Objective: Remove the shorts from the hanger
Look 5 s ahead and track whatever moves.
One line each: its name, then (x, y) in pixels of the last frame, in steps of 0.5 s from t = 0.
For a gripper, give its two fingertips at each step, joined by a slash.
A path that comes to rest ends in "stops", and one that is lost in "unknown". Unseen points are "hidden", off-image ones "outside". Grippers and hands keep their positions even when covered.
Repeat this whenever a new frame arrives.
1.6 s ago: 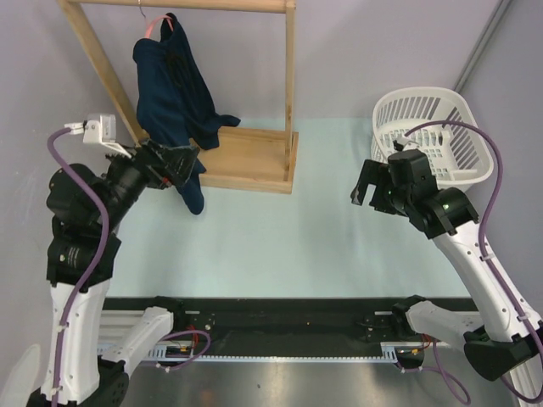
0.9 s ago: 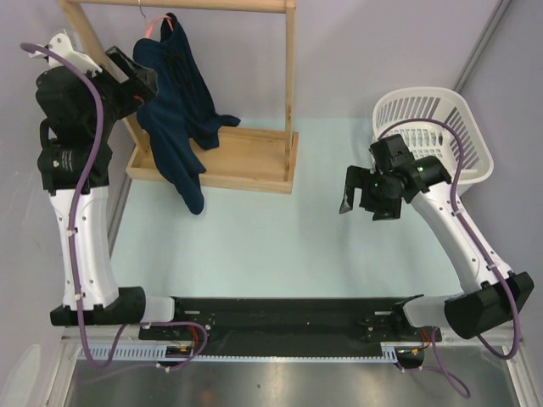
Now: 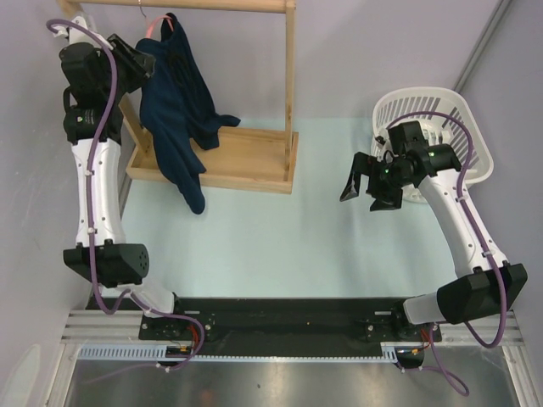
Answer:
navy blue shorts: (178, 110) (181, 109) (182, 108) (178, 102) (175, 134) (193, 204) (232, 228) (265, 237) (268, 237) (268, 238) (273, 232)
pink hanger: (158, 41) (158, 39) (158, 38) (149, 31) (155, 67) (197, 139) (257, 178) (296, 190) (301, 189) (303, 192) (298, 187)
robot's left gripper: (141, 65)/(151, 58) (143, 66)/(156, 58) (153, 57)/(155, 56) (147, 52)/(149, 50) (147, 71)/(149, 70) (174, 161)/(176, 161) (216, 197)/(217, 197) (262, 205)/(262, 205) (264, 204)/(265, 205) (264, 208)/(264, 208) (268, 200)/(268, 200)
robot's right gripper: (343, 199)/(370, 208) (344, 198)/(371, 208) (346, 197)/(374, 207) (345, 199)/(373, 209) (336, 205)/(363, 213) (305, 214)/(332, 214) (282, 180)/(304, 173) (303, 165)/(323, 153) (320, 185)/(333, 170) (318, 182)/(333, 162) (317, 177)/(322, 168)

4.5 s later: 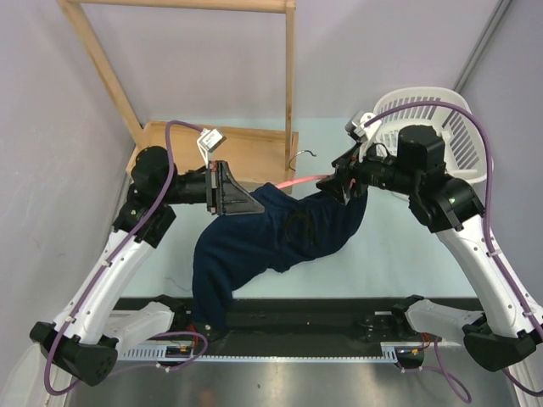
navy blue shorts: (268, 238) (272, 232) (269, 225) (269, 216) (269, 221) (269, 223) (269, 223) (266, 228) (261, 228) stops
pink hanger: (303, 192) (299, 188) (292, 182) (289, 177) (289, 183) (289, 185) (290, 182) (286, 183) (276, 181) stops
robot's left gripper: (264, 208)/(264, 208) (268, 202)/(268, 202) (258, 170)/(265, 172) (239, 135)/(255, 141) (281, 120)/(292, 125) (296, 141)/(303, 144) (307, 143)/(307, 143) (295, 142)/(295, 142) (274, 142)/(274, 142) (268, 141)/(268, 141) (269, 143)/(269, 143)
robot's right gripper: (318, 183)/(332, 163) (317, 178)/(323, 167) (319, 176)/(319, 175) (323, 172)/(324, 171) (321, 179)/(321, 178) (322, 180)/(322, 179) (319, 188)/(327, 172) (323, 182)/(351, 167) (348, 159)/(366, 167) (342, 160)/(357, 167) (335, 167)/(345, 171)

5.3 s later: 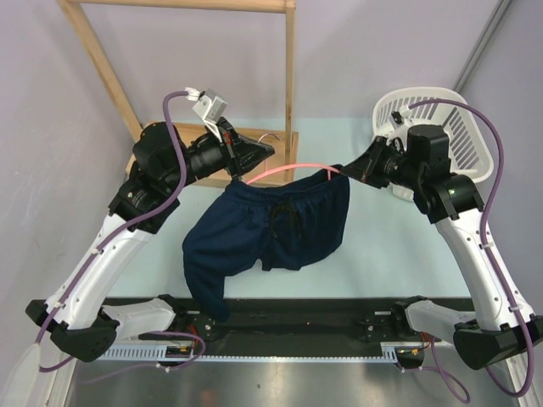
navy blue shorts: (263, 231) (267, 237) (273, 237) (278, 250) (303, 234) (330, 232) (309, 248) (296, 252) (300, 249) (306, 252) (309, 253)
pink hanger: (277, 187) (280, 185) (288, 165) (298, 134) (264, 136) (239, 160) (230, 174) (220, 182) (220, 183) (233, 184) (242, 182)
robot's left gripper: (273, 149)/(273, 149) (264, 155)/(264, 155) (262, 137)/(262, 137) (268, 92)/(268, 92) (215, 108)/(215, 108) (183, 140)/(183, 140) (199, 135)/(199, 135) (170, 154)/(170, 154) (184, 150)/(184, 150) (197, 147)/(197, 147) (209, 143)/(209, 143)
robot's right gripper: (344, 170)/(344, 170) (361, 178)/(361, 178) (335, 181)/(335, 181) (341, 172)/(341, 172) (385, 141)/(385, 141) (367, 157)/(367, 157) (271, 218)/(271, 218) (255, 216)/(255, 216) (328, 198)/(328, 198) (334, 215)/(354, 220) (350, 228)/(379, 236)

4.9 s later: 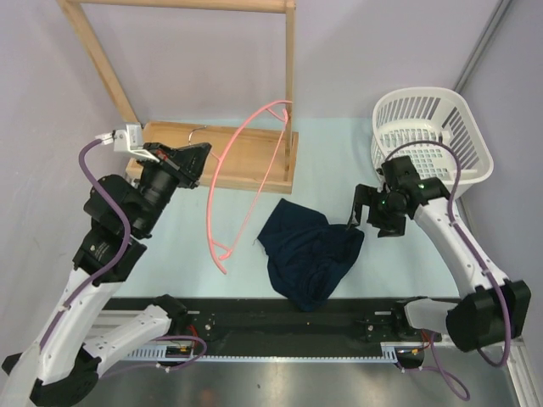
navy blue shorts: (309, 253) (305, 253) (301, 253) (298, 252) (297, 250) (297, 242) (330, 206) (394, 142) (437, 116) (433, 148) (427, 158)
pink hanger: (242, 181) (241, 190) (238, 203) (237, 214) (233, 218) (230, 219) (236, 209) (236, 203) (224, 201) (220, 201) (229, 206)
robot's left gripper: (207, 143)/(207, 143) (205, 154)/(205, 154) (201, 167)/(201, 167) (207, 175)/(207, 175) (205, 178)/(205, 178) (202, 177)/(202, 177) (205, 166)/(205, 166) (215, 162)/(215, 162) (195, 159)/(195, 159) (193, 160)/(193, 160) (207, 162)/(207, 162)
robot's right gripper: (349, 227)/(378, 234) (315, 257)/(343, 265) (313, 275)/(338, 286) (304, 261)/(327, 275) (301, 260)/(322, 271) (309, 255)/(310, 255) (337, 205)/(339, 206) (411, 123)/(412, 125) (460, 83)/(462, 86) (431, 117)/(447, 140) (372, 137)/(394, 155)

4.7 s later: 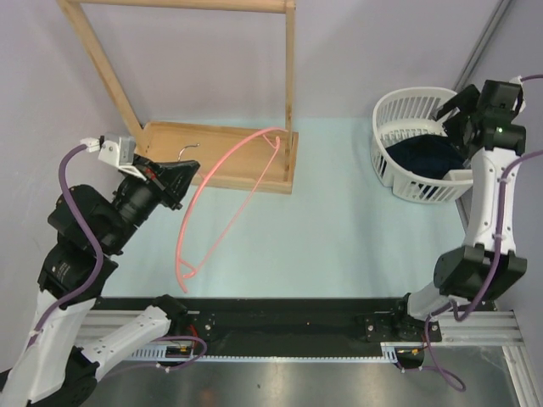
pink hanger: (221, 202) (234, 209) (240, 215) (241, 215) (239, 212) (237, 213) (240, 204) (243, 202) (237, 199) (222, 158) (233, 116)
robot's left gripper: (198, 161)/(198, 161) (215, 168)/(215, 168) (219, 175)/(219, 175) (210, 172)/(210, 172) (213, 170)/(213, 170) (200, 169)/(213, 168) (186, 198)/(200, 200) (222, 211)/(231, 211) (228, 207)/(228, 207) (212, 157)/(214, 157) (228, 118)/(230, 118)
robot's right gripper: (433, 117)/(453, 142) (316, 153)/(336, 162) (272, 181)/(288, 186) (277, 176)/(295, 182) (270, 178)/(275, 181) (263, 175)/(263, 175) (270, 168)/(270, 168) (270, 167)/(270, 167) (272, 164)/(279, 174) (313, 183)/(333, 198) (332, 183)/(351, 199)

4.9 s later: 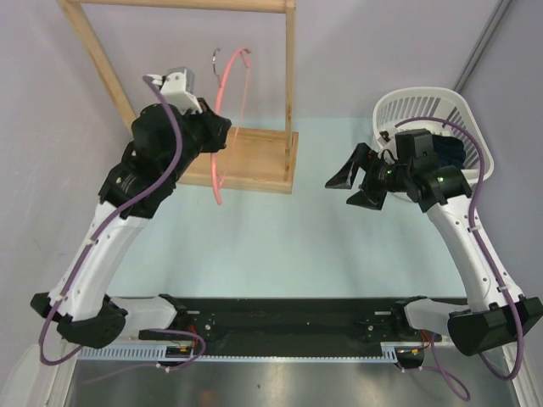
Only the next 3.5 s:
pink hanger: (229, 121) (255, 83) (261, 71) (270, 66) (279, 61) (279, 61) (282, 75) (283, 78)
robot's left gripper: (224, 121)/(226, 121) (252, 84)/(254, 84) (262, 69)/(264, 69) (274, 67)/(276, 66) (281, 64)/(283, 64) (282, 65)/(286, 65) (235, 69)/(265, 66) (244, 181)/(263, 183)
robot's right gripper: (328, 185)/(348, 200) (341, 175)/(362, 189) (354, 168)/(377, 182) (358, 168)/(381, 182) (360, 168)/(384, 181) (361, 167)/(386, 180) (347, 172)/(372, 184) (310, 212)/(336, 215)

